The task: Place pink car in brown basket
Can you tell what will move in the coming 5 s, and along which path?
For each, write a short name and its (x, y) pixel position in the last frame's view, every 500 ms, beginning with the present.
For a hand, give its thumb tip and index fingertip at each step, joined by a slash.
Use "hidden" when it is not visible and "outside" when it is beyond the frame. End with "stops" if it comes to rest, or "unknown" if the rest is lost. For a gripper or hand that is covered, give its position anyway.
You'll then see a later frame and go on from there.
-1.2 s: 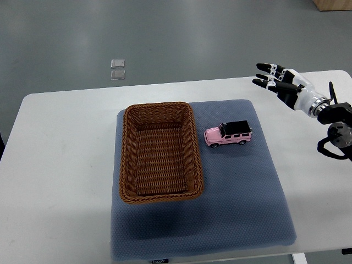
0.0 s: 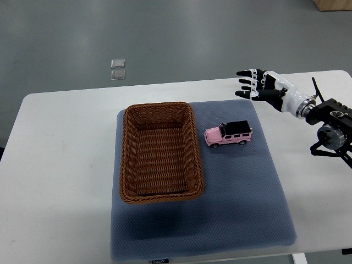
pink toy car: (228, 134) (228, 134) (228, 134) (228, 134) (228, 134) (229, 134) (229, 126) (214, 101) (154, 120) (153, 129) (155, 127)
white and black robot hand: (236, 94)/(237, 73) (227, 116)/(222, 94) (221, 137)/(210, 115) (222, 141)/(210, 120) (225, 143)/(213, 122) (228, 145)/(216, 127) (228, 135)/(218, 119) (215, 109)/(204, 93) (159, 128)/(144, 112) (161, 139)/(144, 120) (175, 129)/(158, 103)

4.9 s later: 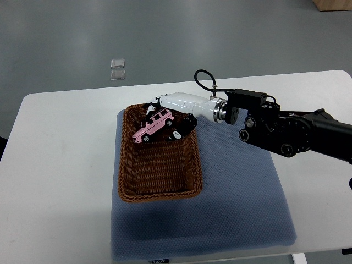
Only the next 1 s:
pink toy car: (153, 125) (159, 135) (159, 135)
white and black robot hand: (167, 140)/(147, 114) (211, 81)/(205, 54) (264, 74)/(271, 55)

